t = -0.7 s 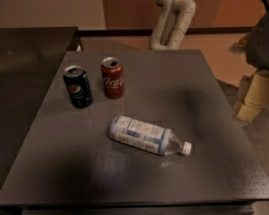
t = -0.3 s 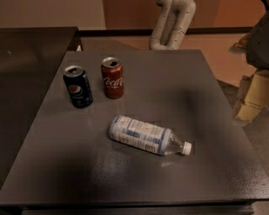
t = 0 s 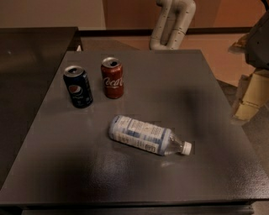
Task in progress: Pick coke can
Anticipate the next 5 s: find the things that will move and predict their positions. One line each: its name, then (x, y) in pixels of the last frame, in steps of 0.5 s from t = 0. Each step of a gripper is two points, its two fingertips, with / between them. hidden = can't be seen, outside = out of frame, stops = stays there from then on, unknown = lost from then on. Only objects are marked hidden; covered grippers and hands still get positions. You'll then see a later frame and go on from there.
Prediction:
red Coca-Cola can: (112, 78) (112, 78) (112, 78) (112, 78) (112, 78) (112, 78) (112, 78) (112, 78) (112, 77) (112, 76) (113, 68)
robot gripper with cream fingers: (237, 122)/(230, 50) (207, 114)/(205, 50) (185, 108)/(185, 50) (167, 104)/(169, 50) (151, 100)/(154, 50) (137, 99)/(142, 51) (129, 98)/(134, 52) (122, 94)/(128, 53) (116, 87)/(121, 59) (111, 82)/(116, 63) (111, 74)/(117, 56)

